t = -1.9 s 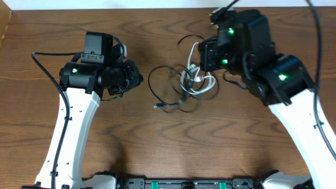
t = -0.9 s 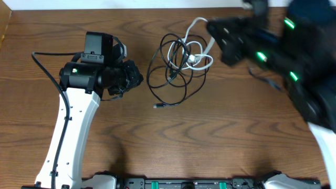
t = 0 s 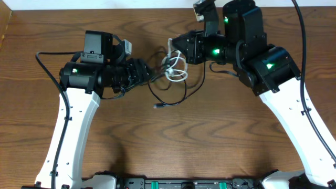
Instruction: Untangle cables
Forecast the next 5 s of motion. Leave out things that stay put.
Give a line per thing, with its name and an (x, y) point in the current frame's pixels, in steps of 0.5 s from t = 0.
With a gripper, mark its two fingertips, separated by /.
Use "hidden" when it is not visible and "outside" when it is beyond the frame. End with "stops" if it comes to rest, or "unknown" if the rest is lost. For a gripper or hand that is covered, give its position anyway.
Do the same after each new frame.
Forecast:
white cable: (175, 64) (170, 75) (179, 83) (179, 84) (179, 84) (179, 84) (182, 69) (189, 54) (191, 46) (203, 37) (201, 35)
long black cable: (164, 69) (164, 87) (172, 82) (173, 82) (173, 82) (173, 82) (173, 82) (175, 82) stops
robot's left gripper: (142, 80)/(154, 73) (144, 81)/(159, 75) (144, 84)/(156, 80) (139, 86)/(151, 81) (139, 86)/(151, 81) (139, 86)/(151, 81) (144, 83)/(156, 78) (149, 84)/(161, 79) (161, 83)/(171, 79) (174, 72)/(189, 76) (184, 55)/(201, 59)
robot's right gripper: (172, 42)/(172, 42) (166, 40)/(166, 40) (175, 36)/(175, 36) (200, 51)/(213, 52) (183, 69)/(204, 64) (188, 78)/(191, 78) (186, 60)/(186, 60) (188, 39)/(188, 39) (196, 11)/(196, 11) outside outside

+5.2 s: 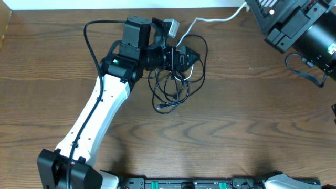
white cable: (197, 36) (198, 34) (200, 33) (208, 34) (215, 34) (214, 33) (223, 37) (223, 38) (214, 37) (207, 36) (204, 35)
robot's left gripper: (179, 52)/(198, 56) (173, 46)/(194, 50) (173, 43)/(189, 47) (179, 45)/(184, 47) (176, 47)/(190, 51) (179, 48)/(199, 58) (184, 52)/(201, 66) (182, 49)/(200, 64) (175, 44)/(196, 57) (176, 45)/(190, 53) (180, 48)/(186, 52)

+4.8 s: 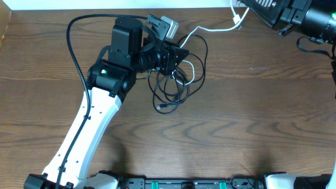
white cable: (205, 36) (204, 34) (208, 28) (196, 35) (173, 43) (150, 45) (129, 47) (139, 41) (118, 32) (49, 38) (42, 40)
robot's left gripper: (179, 47)/(187, 52) (182, 50)/(183, 51) (184, 45)/(185, 45) (180, 25)/(181, 26) outside outside outside (147, 8)/(148, 8) outside (27, 50)/(34, 30) (52, 65)/(65, 45)
robot's right gripper: outside outside outside (242, 14)/(267, 21) (250, 38)/(282, 38) (212, 65)/(237, 53) (204, 69)/(227, 56) (204, 66)/(227, 53) (203, 64)/(226, 50) (202, 60)/(226, 49) (203, 66)/(227, 56)

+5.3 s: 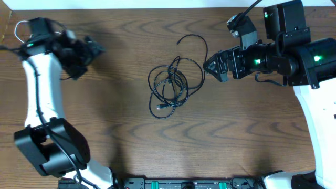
long black cable: (174, 86) (174, 86) (174, 86) (174, 86) (174, 86) (174, 86) (174, 86) (174, 86) (176, 85) (182, 78) (191, 73)
robot's left gripper: (93, 68)/(109, 52) (111, 80)/(131, 67) (103, 103)/(124, 90) (116, 107)/(136, 95) (118, 108)/(139, 97) (125, 105)/(146, 95) (125, 104)/(146, 95) (125, 103)/(146, 94) (125, 103)/(146, 94) (127, 103)/(147, 93) (141, 103)/(161, 96)
robot's right gripper: (204, 66)/(229, 56) (200, 72)/(223, 67) (179, 89)/(200, 83) (171, 80)/(190, 77) (175, 83)/(189, 80) (180, 82)/(185, 79) (176, 85)/(182, 83) (178, 86)/(182, 86) (180, 84)/(180, 84) (183, 49)/(183, 49) (194, 36)/(194, 36)

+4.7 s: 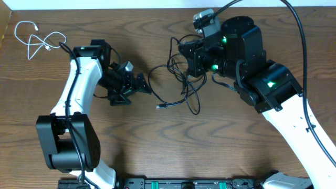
long black cable: (186, 74) (194, 72) (204, 80) (214, 87) (222, 93) (222, 93) (222, 93) (222, 93) (215, 85) (220, 79) (237, 91)
robot's left gripper: (132, 102)/(152, 93) (144, 103)/(164, 96) (145, 103)/(165, 96) (145, 103)/(165, 96) (145, 102)/(165, 95) stops
robot's right gripper: (179, 47)/(179, 47) (246, 28)/(246, 28) (313, 52)/(313, 52) (270, 56)/(291, 60) (231, 78)/(257, 78) (201, 98)/(214, 94) (208, 105)/(222, 100) (210, 104)/(214, 103) (216, 90)/(216, 90) (250, 38)/(250, 38) (271, 41)/(271, 41)

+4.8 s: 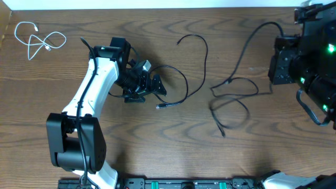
long black cable: (240, 88) (233, 94) (228, 95) (225, 94) (221, 92) (218, 90) (216, 89) (216, 88) (218, 89) (214, 92) (205, 89)
robot's left gripper: (146, 100)/(165, 94) (147, 100)/(166, 93) (164, 92)/(177, 83) (170, 67)/(179, 47) (174, 47)/(173, 14) (175, 39)/(172, 14) (175, 36)/(173, 20) (174, 29)/(174, 27) (183, 12)/(183, 10) (181, 11)/(181, 10) (178, 26)/(179, 25)
robot's right gripper: (277, 40)/(277, 40) (240, 46)/(240, 46) (221, 49)/(221, 49) (212, 41)/(212, 41) (191, 43)/(191, 43) (181, 40)/(181, 40) (177, 39)/(177, 39) (173, 42)/(176, 41) (178, 42)/(210, 31) (233, 42)/(270, 36) (232, 44)/(269, 39)

